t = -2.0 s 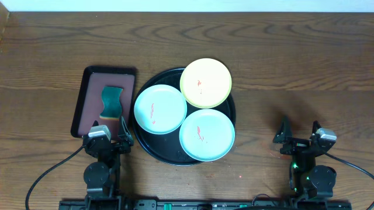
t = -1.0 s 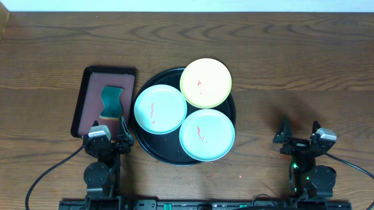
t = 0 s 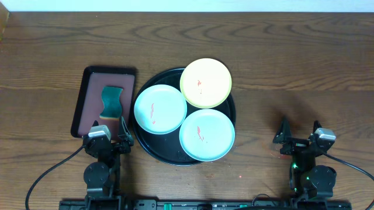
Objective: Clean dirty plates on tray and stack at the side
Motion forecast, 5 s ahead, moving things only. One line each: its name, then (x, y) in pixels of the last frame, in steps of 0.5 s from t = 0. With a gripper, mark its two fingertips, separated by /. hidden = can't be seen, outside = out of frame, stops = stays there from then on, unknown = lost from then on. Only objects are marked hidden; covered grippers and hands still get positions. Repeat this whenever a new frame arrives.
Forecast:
robot's left gripper: (98, 122)/(121, 118) (98, 122)/(121, 118) (99, 128)/(121, 123) (91, 115)/(115, 109) (88, 105)/(114, 100) (95, 100)/(119, 95) (89, 101)/(113, 95) (71, 107)/(94, 97) (75, 109)/(98, 100) (85, 114)/(106, 108) (95, 104)/(114, 101)
robot's right gripper: (284, 116)/(314, 121) (285, 116)/(315, 121) (284, 113)/(315, 115) (286, 88)/(320, 88) (259, 65)/(285, 64) (199, 74)/(221, 68) (177, 104)/(199, 102) (179, 103)/(191, 102) (185, 106)/(186, 106) stops

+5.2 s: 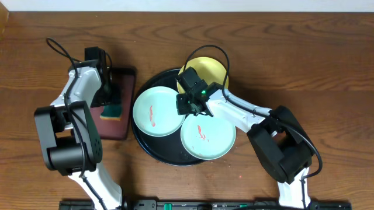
green sponge: (111, 103) (111, 103) (108, 100) (125, 103) (146, 110) (158, 113) (156, 115) (154, 114) (138, 99) (112, 88) (105, 89)
light blue plate: (159, 111) (159, 112) (158, 113) (158, 113) (158, 114) (158, 114) (159, 117) (158, 118) (158, 116) (159, 110) (164, 97)
robot's left gripper: (101, 104)/(115, 102) (110, 102)/(111, 102) (104, 97)/(106, 97) (123, 101)/(124, 101) (144, 114)/(146, 113) (162, 116)/(163, 116) (139, 111)/(140, 111) (163, 116)/(164, 116) (137, 97)/(138, 96) (92, 89)/(93, 88) (88, 90)/(89, 89)
robot's right gripper: (184, 106)/(184, 106) (184, 106)/(184, 106) (183, 107)/(183, 107) (183, 108)/(183, 108) (182, 108)/(182, 108) (182, 108)/(182, 108) (182, 108)/(182, 108) (181, 109)/(181, 109) (181, 109)/(181, 109) (184, 98)/(184, 98) (194, 74)/(194, 74)

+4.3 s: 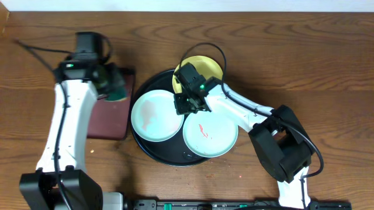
green sponge: (115, 87) (108, 88) (101, 90) (94, 92) stops
light blue plate: (157, 116) (162, 102) (167, 89) (172, 76) (187, 78) (240, 70) (270, 85) (270, 100) stops
robot's left gripper: (106, 85)/(108, 84) (88, 90)/(89, 89) stops
robot's right gripper: (181, 106)/(181, 106) (196, 77)/(196, 77) (189, 76)/(189, 76) (187, 74)/(187, 74) (201, 78)/(201, 78) (283, 58)/(283, 58) (301, 97)/(301, 97) (288, 98)/(300, 102) (237, 107)/(248, 106) (231, 126)/(238, 125) (232, 126)/(232, 126)

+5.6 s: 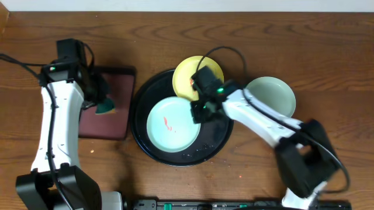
green sponge: (103, 99) (139, 112) (164, 125) (167, 125) (167, 125) (165, 122) (159, 115) (153, 107) (135, 92) (100, 104) (104, 107)
light blue plate: (174, 124) (171, 128) (171, 128) (170, 128) (170, 128) (169, 128) (169, 128) (168, 127) (168, 127) (185, 104) (191, 86)
robot's left gripper: (98, 97)/(100, 97) (143, 112)/(144, 111) (162, 128)/(164, 128) (156, 124)/(158, 124) (168, 131)/(170, 131) (153, 127)/(154, 126) (172, 132)/(173, 132) (146, 117)/(147, 117) (125, 90)/(126, 89) (93, 103)/(94, 102) (97, 107)/(98, 106)
robot's right gripper: (198, 117)/(198, 117) (196, 121)/(196, 121) (195, 121)/(195, 121) (194, 121)/(194, 121) (194, 121)/(194, 121) (194, 121)/(194, 121) (194, 121)/(194, 121) (193, 121)/(193, 121) (194, 121)/(194, 121) (210, 94)/(210, 94) (211, 86)/(211, 86)

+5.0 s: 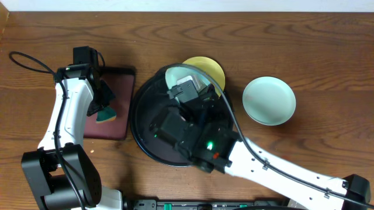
green sponge: (104, 107) (104, 107) (104, 107) (104, 107) (104, 107) (104, 107) (104, 107) (104, 107) (105, 103) (125, 100) (156, 106)
light blue plate: (191, 86) (196, 92) (202, 97) (251, 89) (267, 100) stops
yellow plate: (199, 81) (199, 81) (199, 81) (199, 81) (199, 81) (199, 81) (199, 81) (195, 79) (185, 99) (176, 112) (176, 112)
robot's left gripper: (97, 107)/(98, 106) (97, 107)/(98, 106) (97, 107)/(99, 106) (97, 107)/(99, 106) (97, 107)/(99, 106) (97, 107)/(99, 106) (97, 107)/(99, 106) (97, 107)/(99, 106) (99, 106)/(100, 105) (120, 96)/(121, 95) (157, 107)/(158, 107)
robot's right gripper: (211, 86)/(211, 86) (212, 84)/(212, 84) (227, 87)/(227, 87) (292, 87)/(292, 87) (290, 101)/(298, 105) (244, 66)/(263, 68) (216, 67)/(230, 66) (218, 71)/(218, 71) (205, 96)/(205, 96) (200, 108)/(200, 108) (200, 109)/(200, 109)

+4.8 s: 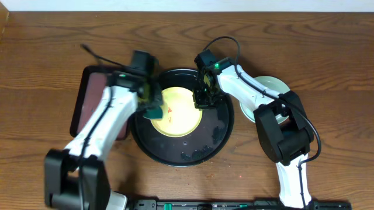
green sponge: (152, 103) (162, 110) (169, 107) (156, 108) (132, 104) (107, 100) (103, 100) stops
yellow plate: (176, 112) (176, 112) (173, 111) (172, 111) (182, 105) (193, 99) (199, 88) (199, 90) (217, 96) (250, 98) (266, 100)
robot's left gripper: (151, 103)/(153, 102) (162, 111)/(163, 111) (167, 109)/(168, 109) (148, 108)/(150, 108) (118, 93)/(119, 93) (94, 99)/(95, 98) stops
robot's right gripper: (200, 109)/(200, 109) (200, 109)/(200, 109) (199, 109)/(199, 109) (197, 110)/(197, 110) (197, 110)/(197, 110) (217, 86)/(217, 86) (213, 83)/(213, 83) (216, 81)/(216, 81) (232, 83)/(232, 83) (286, 98)/(286, 98) (293, 100)/(303, 104)

